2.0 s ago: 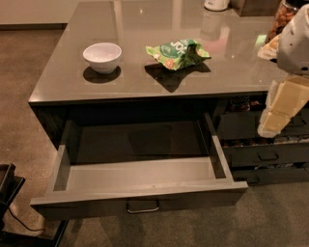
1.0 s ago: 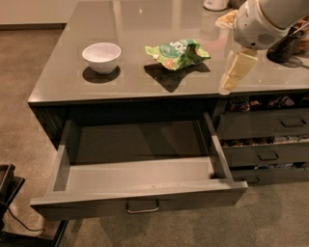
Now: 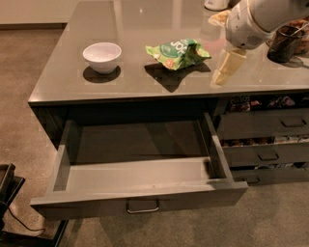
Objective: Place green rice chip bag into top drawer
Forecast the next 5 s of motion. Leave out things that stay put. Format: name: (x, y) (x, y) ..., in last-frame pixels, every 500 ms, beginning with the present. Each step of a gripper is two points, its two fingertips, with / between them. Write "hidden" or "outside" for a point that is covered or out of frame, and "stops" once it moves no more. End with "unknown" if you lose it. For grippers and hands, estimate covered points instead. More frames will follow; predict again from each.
green rice chip bag: (178, 55) (178, 55) (178, 55) (178, 55) (178, 55) (178, 55) (178, 54) (177, 53) (178, 55) (179, 57) (181, 65)
robot gripper: (215, 85)/(209, 21) (206, 78)/(196, 18) (200, 74)/(188, 16) (195, 73)/(183, 16) (192, 74)/(181, 18) (189, 75)/(179, 21) (183, 70)/(175, 30) (179, 62)/(174, 40) (179, 59)/(176, 43) (180, 61)/(177, 47) (183, 68)/(180, 53)

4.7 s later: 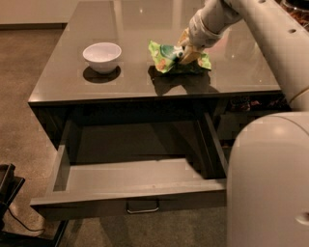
green rice chip bag: (179, 59) (182, 70) (185, 83) (182, 91) (181, 99) (171, 113) (160, 123) (156, 127) (153, 132) (148, 139) (147, 141)
robot gripper: (181, 63)/(178, 48) (184, 73)/(181, 57) (188, 87)/(184, 69) (184, 95)/(181, 76) (183, 103)/(180, 84) (172, 118)/(170, 100) (162, 130)/(161, 113) (158, 134)/(156, 119) (154, 138)/(153, 125) (149, 146)/(148, 132) (148, 148)/(146, 134)

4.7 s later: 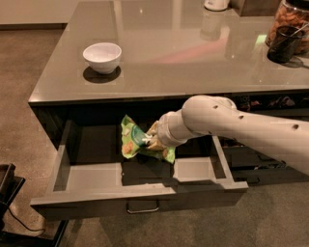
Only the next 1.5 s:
green rice chip bag: (146, 141) (147, 141) (147, 140) (142, 153)
robot gripper: (148, 148)/(146, 134) (148, 148)/(146, 134) (147, 148)/(146, 133) (149, 163)/(151, 115)

